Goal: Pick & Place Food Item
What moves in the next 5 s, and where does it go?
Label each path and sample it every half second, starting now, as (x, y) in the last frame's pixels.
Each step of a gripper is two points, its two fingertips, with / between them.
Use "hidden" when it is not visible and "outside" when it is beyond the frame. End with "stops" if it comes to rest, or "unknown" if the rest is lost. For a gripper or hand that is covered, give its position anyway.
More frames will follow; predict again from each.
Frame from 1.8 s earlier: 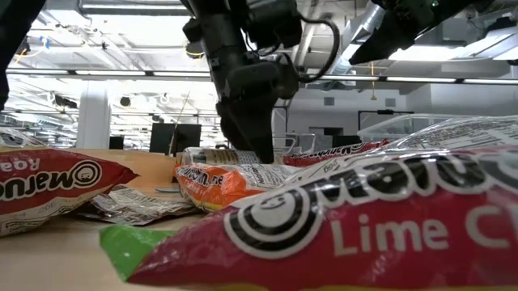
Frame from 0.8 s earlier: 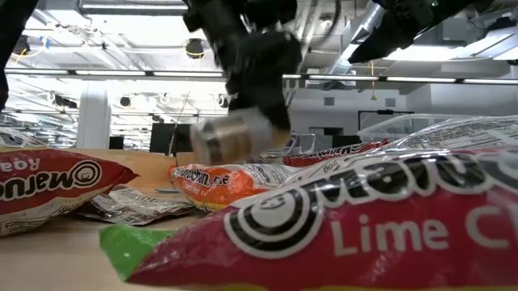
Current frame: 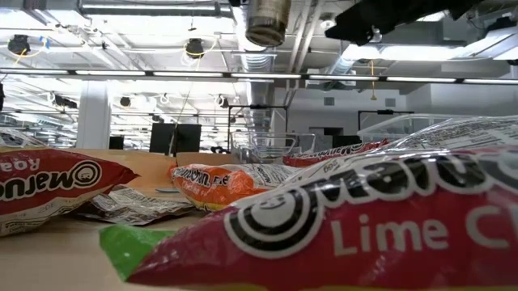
spice jar with tan lid: (269, 14) (281, 6) (289, 7) (296, 11) (297, 11) (299, 19) (306, 43) (319, 49) (314, 65) (298, 75) (298, 63)
robot's left gripper: outside outside outside outside outside outside outside outside (284, 0)/(278, 3) (276, 12)/(256, 7) (290, 30)/(275, 42)
robot's right gripper: (333, 22)/(324, 35) (313, 12)/(299, 32) (301, 5)/(287, 28) (295, 11)/(283, 32) (294, 14)/(284, 30) (297, 34)/(288, 48) (311, 58)/(301, 70) (343, 71)/(323, 85) (339, 96)/(314, 110) (326, 92)/(301, 106) (326, 85)/(300, 100)

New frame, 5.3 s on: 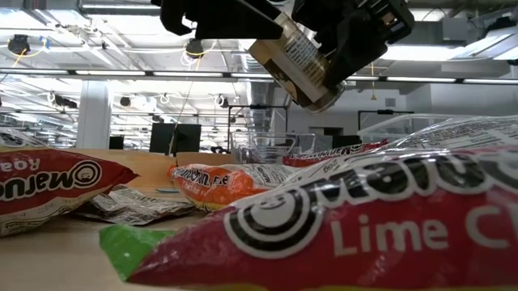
spice jar with tan lid: (297, 63) (296, 65) (295, 69) (233, 89) (184, 108) (143, 124) (126, 139) (138, 150) (141, 151) (141, 157) (141, 157)
robot's left gripper: (291, 25)/(281, 33) (288, 39)/(282, 46) (287, 42)/(282, 47) (241, 68)/(234, 74) (171, 87)/(173, 95) (142, 113)/(149, 119) (123, 126)/(131, 128) (133, 141)/(146, 141) (135, 141)/(149, 142) (140, 138)/(157, 139) (164, 117)/(172, 112)
robot's right gripper: (326, 86)/(300, 100) (326, 86)/(300, 100) (329, 80)/(294, 101) (334, 86)/(308, 107) stops

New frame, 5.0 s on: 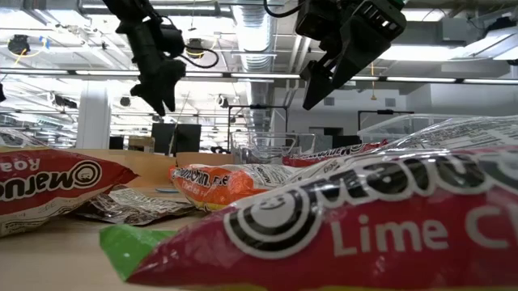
robot's left gripper: (164, 117)/(172, 112) (151, 142)/(151, 142) (143, 154)/(143, 154) (143, 151)/(143, 151) (145, 148)/(145, 148) (172, 142)/(172, 142) (208, 129)/(208, 129) (174, 138)/(173, 136) (147, 109)/(137, 100) (153, 117)/(141, 108) (216, 130)/(216, 131)
robot's right gripper: (335, 86)/(308, 108) (334, 86)/(308, 108) (333, 86)/(307, 107) (333, 86)/(307, 107) (333, 86)/(307, 107) (333, 86)/(307, 107) (337, 87)/(310, 109) (340, 89)/(313, 111) (340, 89)/(313, 111) (341, 89)/(314, 111) (346, 91)/(319, 114)

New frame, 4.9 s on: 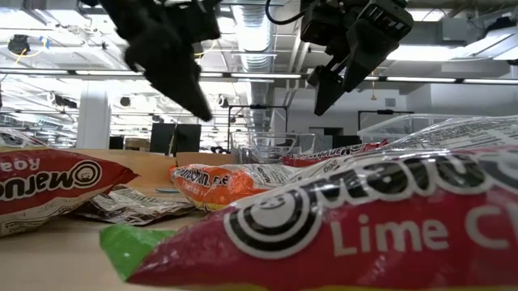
thin flat seasoning packet: hidden hidden hidden hidden hidden (240, 107) (254, 79) (262, 91) (264, 118) (265, 145) (265, 152)
robot's left gripper: (211, 120)/(209, 120) (228, 173)/(230, 179) (227, 193)/(230, 196) (221, 202)/(222, 202) (221, 152)/(221, 152) (251, 108)/(251, 108) (265, 74)/(265, 73) (271, 84)/(271, 84) (277, 135)/(278, 135) (275, 144)/(276, 144) (273, 146)/(274, 146)
robot's right gripper: (346, 91)/(319, 114) (350, 93)/(323, 116) (350, 92)/(322, 115) (351, 93)/(323, 116) (357, 88)/(330, 112) (363, 84)/(336, 110) (369, 86)/(341, 112) stops

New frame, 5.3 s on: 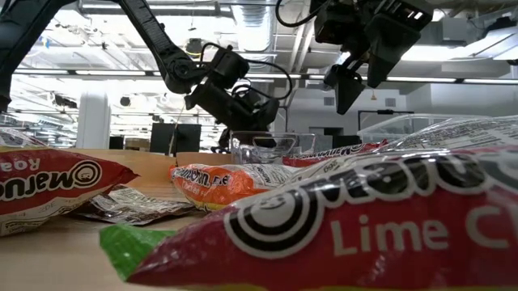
robot's left gripper: (273, 146)/(275, 145) (278, 137)/(281, 135) (271, 68)/(272, 66) (194, 64)/(191, 61) (180, 58)/(177, 55) (176, 82)/(172, 79) (208, 116)/(195, 114) (242, 98)/(218, 98) (240, 107)/(220, 109) (234, 114)/(215, 117) (232, 116)/(213, 119)
robot's right gripper: (371, 87)/(342, 113) (370, 87)/(341, 113) (371, 87)/(342, 113) (369, 87)/(340, 112) (367, 86)/(339, 112) (369, 87)/(340, 112) (374, 88)/(345, 114) (379, 70)/(348, 99) (417, 27)/(360, 63) (399, 70)/(352, 107) (359, 124)/(326, 148)

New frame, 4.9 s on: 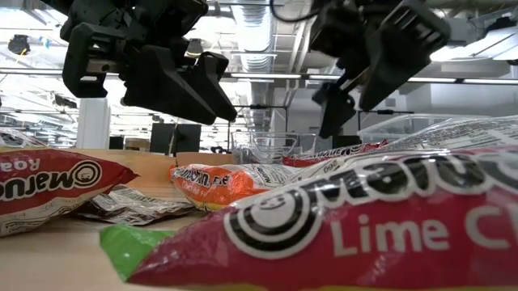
red ramen packet: (338, 161) (338, 161) (338, 163) (339, 161) (356, 109) (380, 64) (399, 59) (412, 70) hidden hidden hidden
robot's left gripper: (233, 116)/(213, 119) (231, 116)/(214, 119) (231, 117)/(214, 120) (230, 118)/(213, 120) (228, 134)/(219, 142) (221, 149)/(217, 157) (221, 152)/(218, 159) (215, 157)/(212, 164) stops
robot's right gripper: (362, 110)/(325, 137) (357, 154)/(330, 169) (349, 155)/(336, 163) (344, 159)/(344, 159) (356, 84)/(355, 84) (383, 35)/(383, 35) (405, 37)/(405, 37) (417, 53)/(417, 53) (418, 56)/(418, 56) (424, 93)/(424, 93) (419, 119)/(419, 119)

